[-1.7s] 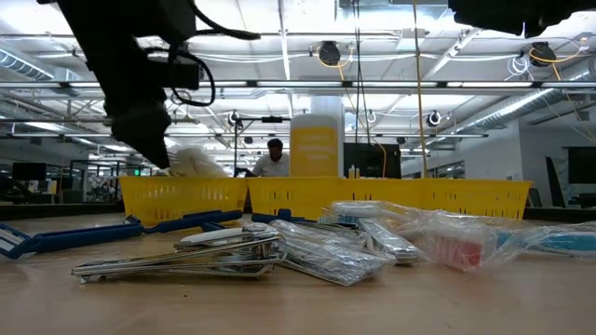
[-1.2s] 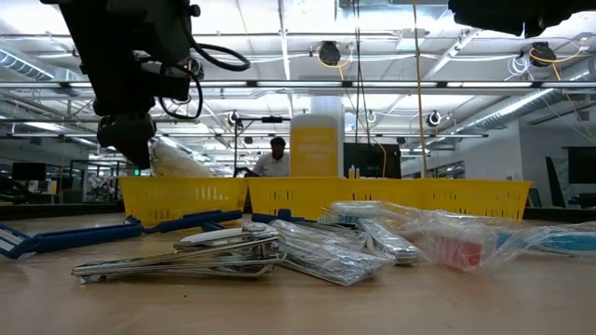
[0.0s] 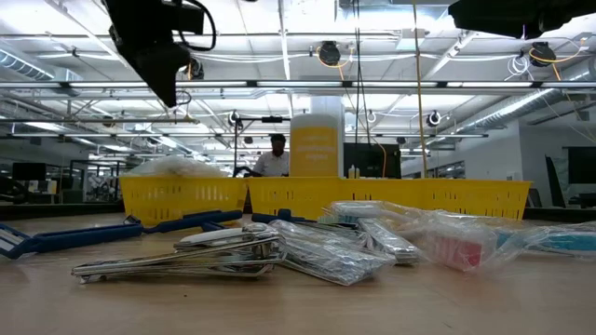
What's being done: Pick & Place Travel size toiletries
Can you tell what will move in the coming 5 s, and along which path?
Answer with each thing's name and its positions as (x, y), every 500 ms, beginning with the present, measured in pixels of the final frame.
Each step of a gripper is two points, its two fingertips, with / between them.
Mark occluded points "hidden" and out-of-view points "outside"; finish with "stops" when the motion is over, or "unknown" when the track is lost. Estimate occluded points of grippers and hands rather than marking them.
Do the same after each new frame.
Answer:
silver nail clipper: (179, 261) (179, 261) (179, 261) (179, 261) (179, 261) (179, 261) (182, 260) (186, 258) (168, 184) (243, 90) (272, 100)
robot's left gripper: (161, 96)/(171, 108) (199, 107)/(211, 107) (252, 95)/(263, 85) (242, 154)/(237, 131) (238, 142)/(210, 105) (230, 243)/(189, 251) (231, 276)/(194, 303) (203, 295)/(191, 304) (195, 212)/(187, 212) (278, 65)/(277, 64) (299, 127)/(301, 127)
robot's right gripper: (449, 15)/(452, 25) (449, 13)/(452, 25) (451, 7)/(450, 22) (451, 12)/(450, 25) (443, 26)/(444, 36) stops

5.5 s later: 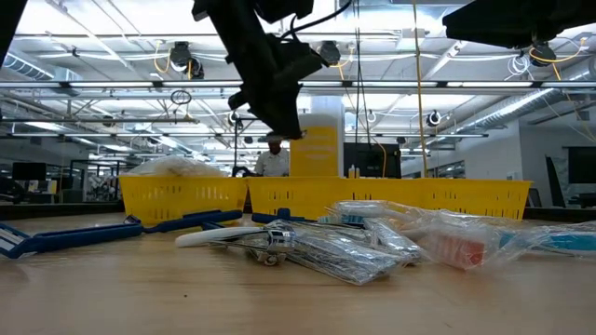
silver nail clipper: (282, 138) (283, 163) (282, 191) hidden hidden hidden hidden hidden hidden hidden hidden
silver nail clipper: (255, 246) (255, 246) (255, 246) (255, 246) (255, 246) (255, 246) (255, 246) (261, 245) (247, 238) (235, 171) (279, 85)
plastic-wrapped nail clipper: (335, 253) (335, 253) (335, 253) (335, 253) (335, 253) (335, 253) (335, 253) (352, 252) (376, 251) stops
robot's left gripper: (294, 138)/(298, 137) (299, 173)/(304, 173) (299, 190)/(303, 190) (290, 191)/(302, 193) (309, 103)/(318, 92) (299, 129)/(278, 126) (270, 246)/(233, 263) (264, 261)/(231, 274) (233, 270)/(224, 271) (249, 166)/(245, 165) (293, 71)/(293, 68)
robot's right gripper: (443, 26)/(444, 36) (443, 31)/(444, 40) (443, 32)/(444, 40) (443, 33)/(444, 41) (442, 40)/(444, 45) stops

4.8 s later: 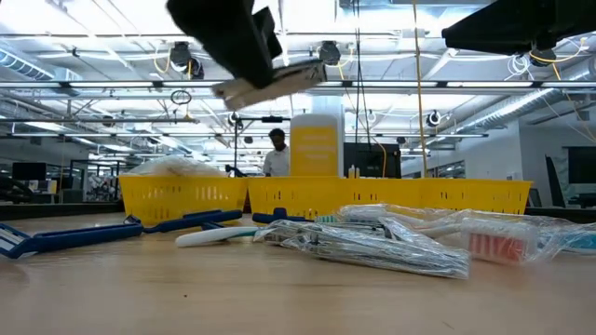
silver nail clipper: (270, 85) (292, 85) (287, 129) (286, 161) (282, 173) (282, 173) hidden hidden hidden hidden hidden
robot's left gripper: (278, 90)/(276, 87) (299, 91)/(300, 89) (293, 127)/(294, 126) (294, 163)/(295, 162) (286, 177)/(288, 176) (284, 177)/(290, 174) (281, 178)/(293, 173) (303, 104)/(309, 89) (316, 24)/outside (347, 104)/(345, 79) (354, 193)/(344, 199)

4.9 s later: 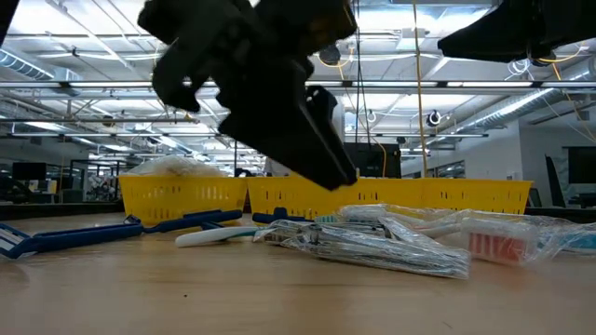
silver nail clipper: (341, 232) (341, 232) (335, 232) (332, 233) (333, 233) (338, 214) (347, 165) (351, 139) (351, 67) (346, 102) (337, 177)
wrapped blue and white toothbrush: (361, 218) (361, 218) (361, 221) (361, 221) (360, 220) (361, 211) (365, 190) (367, 178) (380, 133) (368, 155) (349, 198)
robot's left gripper: (355, 182)/(344, 186) (354, 196)/(350, 204) (341, 225)/(332, 239) (337, 229)/(328, 242) (333, 236)/(330, 239) (333, 231)/(333, 231) (348, 161)/(348, 161) (350, 144)/(350, 144) outside (347, 107)/(346, 106) (340, 216)/(340, 217)
robot's right gripper: (439, 49)/(441, 55) (439, 49)/(441, 55) (439, 52)/(441, 56) (439, 52)/(441, 56) (439, 52)/(441, 56) (439, 52)/(441, 56) (439, 52)/(441, 57) (439, 52)/(441, 57) (437, 51)/(427, 66) (436, 61)/(428, 75) (436, 60)/(427, 74)

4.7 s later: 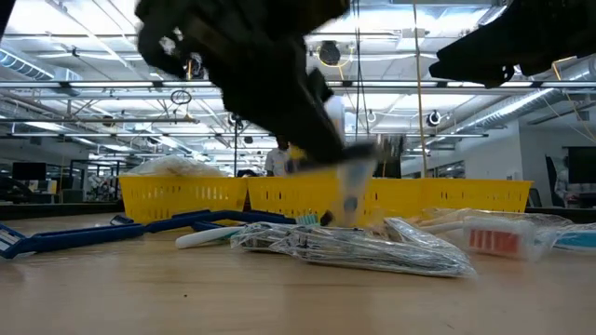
silver nail clipper: (343, 156) (333, 191) (324, 227) (337, 234) (334, 237) (331, 236) (330, 234) (330, 234) (331, 234) (333, 234) (314, 208)
wrapped blue and white toothbrush: (354, 190) (346, 204) (339, 219) (346, 221) stops
robot's left gripper: (344, 162)/(343, 162) (339, 223)/(338, 224) (320, 236)/(319, 237) (316, 251)/(312, 253) (302, 260)/(293, 263) (309, 252)/(307, 257) (302, 252)/(299, 262) (277, 266)/(272, 274) (284, 264)/(285, 267) (292, 262)/(292, 262) (313, 186)/(313, 186)

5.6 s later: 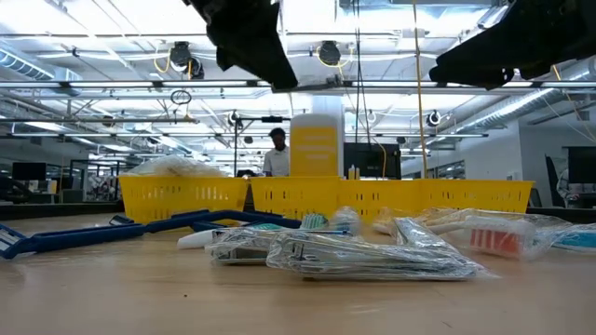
clear bag of white toiletries: (176, 178) (174, 177) (173, 177) (161, 173) (154, 176) (150, 179) (150, 179) (150, 179) (162, 179) (179, 180) (186, 181)
silver nail clipper: (309, 86) (298, 131) (287, 176) hidden hidden hidden hidden hidden hidden hidden hidden
yellow plastic basket: (183, 200) (182, 200) (181, 199) (168, 194) (162, 197) (159, 200) (159, 200) (159, 200) (172, 200) (192, 200) (200, 200)
yellow plastic basket: (295, 199) (292, 198) (289, 197) (275, 193) (270, 196) (268, 199) (268, 199) (268, 199) (281, 199) (300, 199) (308, 200)
robot's left gripper: (295, 90)/(295, 90) (272, 145)/(272, 145) (279, 175)/(280, 175) (283, 203)/(284, 203) (284, 197)/(291, 195) (279, 139)/(290, 131) (123, 149)/(133, 149) (41, 165)/(52, 169) (78, 196)/(85, 198) (127, 194)/(132, 195) (111, 188)/(116, 190)

